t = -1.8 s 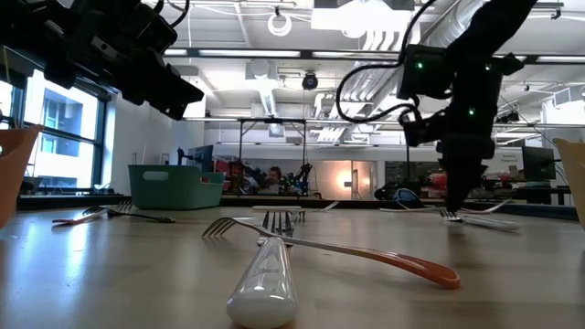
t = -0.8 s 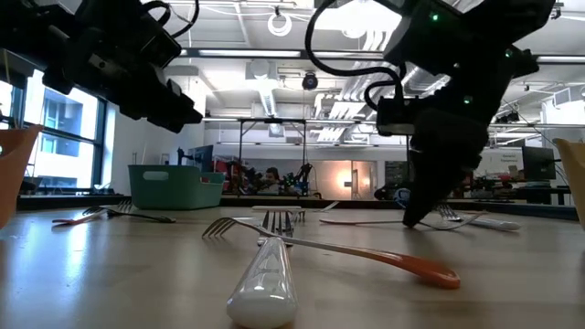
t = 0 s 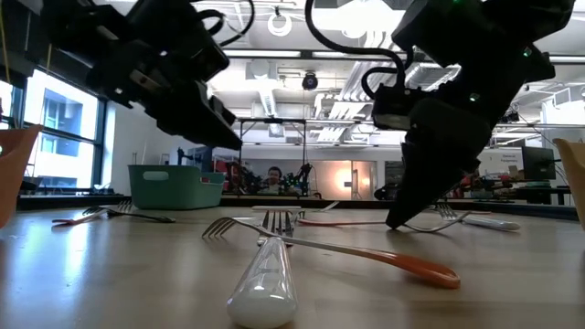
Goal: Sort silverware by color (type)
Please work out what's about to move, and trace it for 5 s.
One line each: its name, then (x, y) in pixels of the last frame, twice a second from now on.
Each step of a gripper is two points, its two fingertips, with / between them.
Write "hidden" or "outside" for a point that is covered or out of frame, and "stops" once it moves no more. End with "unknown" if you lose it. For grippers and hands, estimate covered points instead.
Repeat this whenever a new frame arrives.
orange-handled fork: (384, 224) (388, 226) (388, 226) (388, 226) (380, 226) (285, 176) (151, 101) hidden hidden hidden hidden
dark-handled fork: (274, 220) (274, 220) (274, 220) (274, 220) (271, 220) (243, 219) stops
orange basket: (14, 173) (14, 173) (14, 173) (14, 173) (14, 173) (14, 173) (14, 173) (14, 173) (13, 164) (11, 157) (11, 157)
robot's left gripper: (241, 146)/(240, 146) (303, 179)/(302, 179) (362, 204)/(358, 205) (383, 232)/(381, 237) (359, 249)/(358, 249) (296, 173)/(296, 173) (148, 104)/(148, 104) outside outside outside outside
robot's right gripper: (391, 227)/(392, 228) (396, 165)/(396, 165) (413, 121)/(413, 121) (412, 118)/(412, 118) (412, 118)/(412, 118) (414, 123)/(414, 123) (413, 124)/(413, 124) (398, 128)/(398, 128) (394, 131)/(394, 131) stops

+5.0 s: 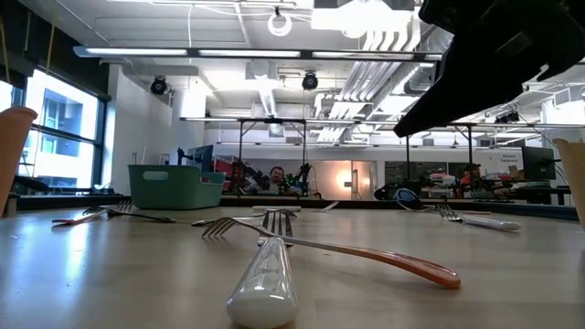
robot's left gripper: outside outside (89, 127)/(89, 127) (80, 153)/(80, 153) (95, 118)/(95, 118) (159, 117)/(159, 117) (204, 111)/(204, 111) (210, 136)/(210, 136) (214, 136)/(214, 136) (210, 121)/(210, 121) (204, 123)/(204, 123)
robot's right gripper: (395, 134)/(395, 134) (382, 140)/(382, 140) (382, 141)/(382, 141) (383, 143)/(383, 143) (369, 144)/(369, 144) (337, 151)/(337, 151) (358, 175)/(361, 174) (411, 197)/(416, 194) (427, 203)/(432, 201) stops

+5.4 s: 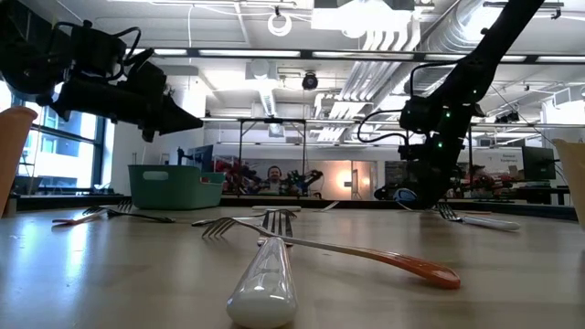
black-handled fork: (129, 215) (129, 215) (129, 215) (129, 215) (129, 215) (129, 215) (129, 215) (129, 215) (135, 207) (144, 194) (209, 116)
robot's left gripper: (204, 123)/(204, 123) (204, 124)/(204, 124) (205, 123)/(205, 123) (202, 133)/(202, 133) (204, 131)/(204, 131) (206, 130)/(206, 130) (178, 156)/(177, 155) (141, 194)/(129, 194) (132, 218)/(121, 219) (140, 200)/(139, 200) (226, 98)/(226, 98)
robot's right gripper: (423, 209)/(427, 208) (425, 209)/(428, 208) (397, 193)/(402, 191) (357, 178)/(359, 178) (312, 191)/(313, 191) (304, 182)/(307, 183) (262, 163)/(262, 163) (266, 174)/(266, 174) (265, 174)/(265, 174) (268, 169)/(268, 169) (294, 129)/(295, 129)

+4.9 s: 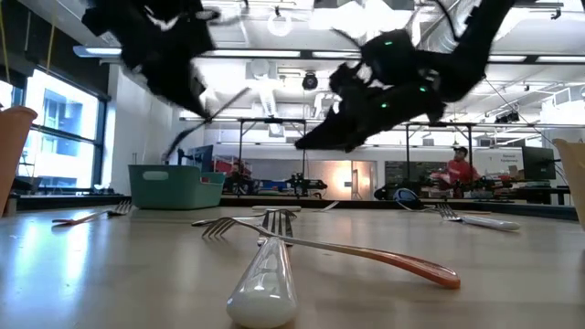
black-handled fork: (205, 122) (228, 90) (247, 65) (248, 64) (261, 61) (324, 38) (419, 20) hidden hidden hidden hidden
robot's left gripper: (212, 119)/(212, 119) (248, 66)/(248, 66) (250, 66)/(250, 66) (252, 63)/(252, 63) (253, 64)/(251, 59) (249, 73)/(249, 71) (240, 78)/(240, 78) (240, 78)/(240, 78) (238, 84)/(238, 84) (237, 92)/(237, 92) (235, 106)/(235, 106)
robot's right gripper: (295, 146)/(295, 146) (269, 48)/(272, 65) (245, 29)/(250, 45) (247, 45)/(248, 46) (250, 54)/(250, 54) (316, 45)/(316, 45) (503, 35)/(503, 35) outside outside outside (505, 133)/(517, 140)

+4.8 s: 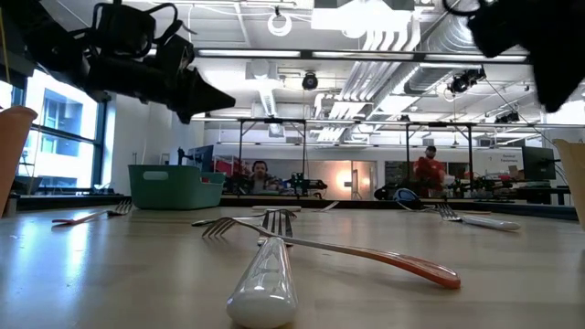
white-handled fork: (479, 220) (479, 220) (480, 220) (470, 209) (399, 153) (328, 96) (271, 50) (270, 43) (271, 43) (267, 50) hidden
robot's left gripper: (235, 102)/(235, 102) (234, 110)/(234, 110) (232, 114)/(232, 114) (231, 105)/(231, 105) (214, 89)/(214, 89) (196, 69)/(195, 69) (224, 64)/(221, 51) (268, 53)/(267, 37) (279, 42)/(278, 35) (274, 51)/(274, 48) (206, 115)/(207, 114)
robot's right gripper: (546, 106)/(551, 111) (480, 174)/(502, 179) (452, 226)/(467, 225) (440, 220)/(440, 220) (354, 168)/(354, 168) (274, 69)/(274, 69) (266, 24)/(266, 24) (266, 18)/(266, 18) (266, 18)/(266, 18) (267, 32)/(268, 35) (293, 87)/(296, 89)

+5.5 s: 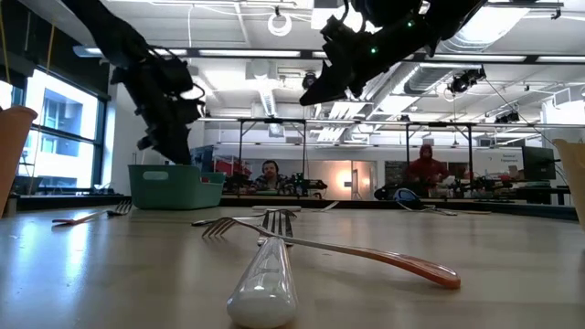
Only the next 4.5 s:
slim white-handled utensil: (427, 210) (427, 210) (427, 210) (427, 210) (428, 210) (435, 207) (442, 205) (448, 202) (434, 187) (377, 147)
robot's left gripper: (187, 166)/(189, 166) (185, 172)/(189, 170) (207, 127)/(207, 127) (203, 106)/(203, 106) (203, 106)/(203, 106) (203, 106)/(203, 106) (203, 106)/(203, 106) (203, 106)/(203, 106) (203, 107)/(203, 107) (203, 95)/(203, 95)
robot's right gripper: (301, 102)/(301, 102) (305, 110)/(305, 110) (351, 150)/(351, 149) (418, 184)/(423, 181) (433, 204)/(437, 202) (437, 213)/(439, 211) (441, 210)/(441, 210) (442, 202)/(442, 202) (437, 186)/(437, 186) (355, 139)/(355, 139)

